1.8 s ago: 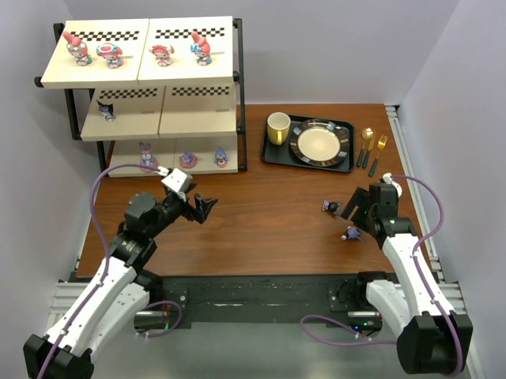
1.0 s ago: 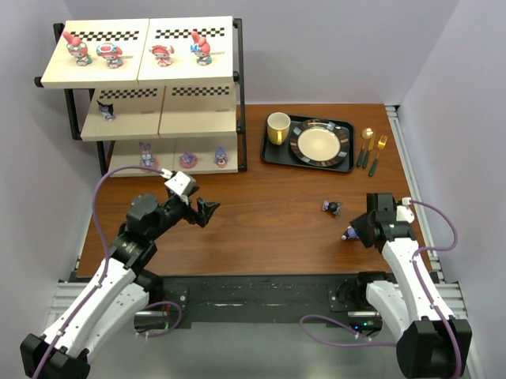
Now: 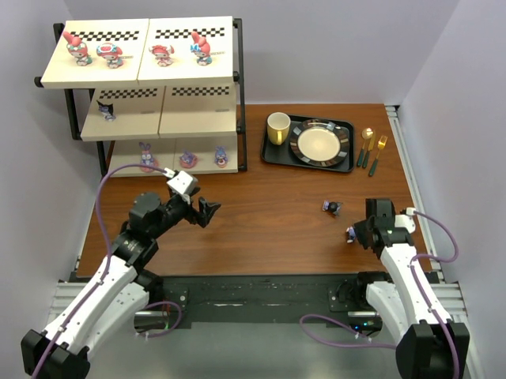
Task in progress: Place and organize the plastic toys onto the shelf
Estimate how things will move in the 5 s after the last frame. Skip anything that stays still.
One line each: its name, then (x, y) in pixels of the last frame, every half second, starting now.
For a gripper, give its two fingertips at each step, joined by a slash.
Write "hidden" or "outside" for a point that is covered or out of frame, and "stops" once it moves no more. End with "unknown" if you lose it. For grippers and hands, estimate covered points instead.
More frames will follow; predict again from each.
small purple figurine: (353, 235) (335, 227) (289, 220) (260, 220) (256, 220) (255, 218) (245, 208) (216, 181) (165, 141) (134, 123) (134, 122)
robot's left gripper: (200, 189)/(219, 203) (204, 192)/(222, 207) (214, 199)/(230, 210) (237, 202)/(252, 209) (247, 209)/(257, 213) (248, 208)/(256, 212) (241, 200)/(249, 203) (206, 163)/(217, 165) (148, 129)/(161, 129) (124, 119)/(136, 119) (128, 117)/(139, 117)
robot's right gripper: (358, 231)/(358, 231) (337, 223)/(337, 223) (292, 219)/(292, 219) (263, 220)/(263, 220) (258, 218)/(259, 218) (258, 218)/(258, 217) (251, 224)/(262, 212) (253, 230)/(271, 212) (256, 236)/(274, 218) (258, 240)/(276, 222) (259, 240)/(276, 222)

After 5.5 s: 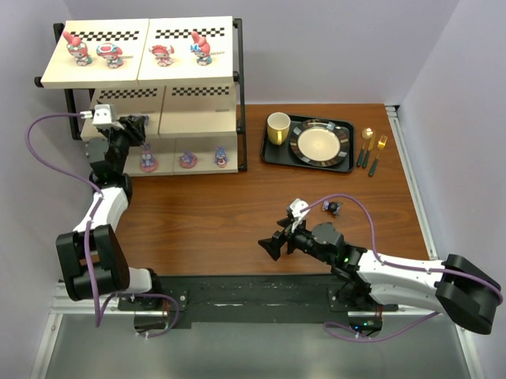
black-hooded purple figurine: (332, 208) (332, 208) (332, 208) (332, 208) (332, 208) (332, 208) (332, 208) (332, 208) (328, 210) (308, 215) (288, 214)
robot's left gripper: (131, 117)/(142, 117) (131, 115)/(141, 114) (127, 115)/(145, 114) (116, 114)/(141, 112) (167, 152)/(190, 155) (186, 173)/(208, 183) (193, 179)/(214, 191) (194, 179)/(215, 192) (198, 181)/(217, 195) (216, 190)/(233, 205) (254, 210)/(267, 234)
robot's right gripper: (259, 241)/(276, 223) (258, 241)/(276, 223) (258, 241)/(276, 223) (260, 241)/(277, 222) (291, 216)/(317, 210) (330, 206)/(352, 215) (345, 195)/(354, 204) (338, 196)/(341, 200) (339, 198)/(339, 198) (313, 204)/(313, 204) (292, 201)/(292, 202)

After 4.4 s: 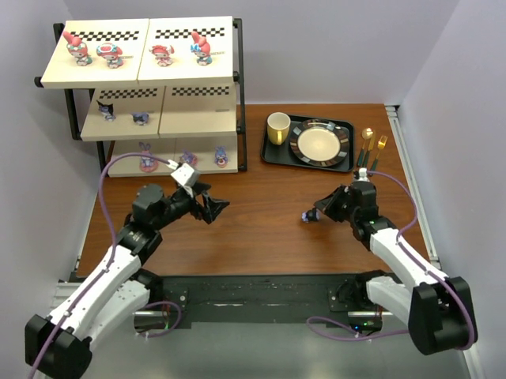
black-hooded purple figurine: (311, 216) (289, 214) (281, 215) (278, 216) (276, 216) (264, 213) (257, 222) stops
robot's left gripper: (211, 187)/(228, 201) (252, 209)/(266, 231) (263, 205)/(275, 230) (269, 209)/(278, 228) (274, 212)/(278, 222) (261, 210)/(266, 218) (256, 221)/(259, 229) (256, 221)/(258, 229) (258, 219)/(259, 227) (260, 221)/(262, 229) (257, 209)/(261, 231)
robot's right gripper: (317, 203)/(317, 203) (294, 202)/(294, 202) (285, 202)/(285, 202) (283, 202)/(283, 202) (279, 202)/(280, 203) (272, 207)/(285, 202) (266, 224)/(271, 204) (265, 230)/(266, 209) (264, 232)/(264, 213) (263, 226)/(263, 217) (264, 224)/(264, 217)

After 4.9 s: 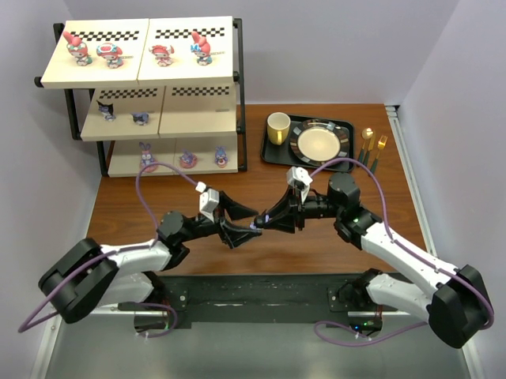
black-hooded purple figurine: (259, 222) (251, 197) hidden hidden hidden hidden hidden hidden (207, 112) stops
robot's left gripper: (258, 212)/(261, 231) (202, 171)/(226, 183) (127, 192)/(158, 183) (116, 197)/(148, 186) (116, 197)/(147, 186) (117, 196)/(150, 186) (119, 196)/(151, 186) (120, 195)/(152, 186) (122, 195)/(155, 187) (110, 197)/(142, 188) (78, 210)/(109, 199)
robot's right gripper: (263, 224)/(264, 217) (254, 198)/(257, 192) (210, 151)/(218, 147) (198, 126)/(207, 124) (208, 118)/(217, 116) (210, 116)/(219, 115) (206, 116)/(220, 114) (202, 127)/(220, 123) (221, 157)/(250, 146) (318, 148)/(349, 149) (358, 171)/(391, 177)

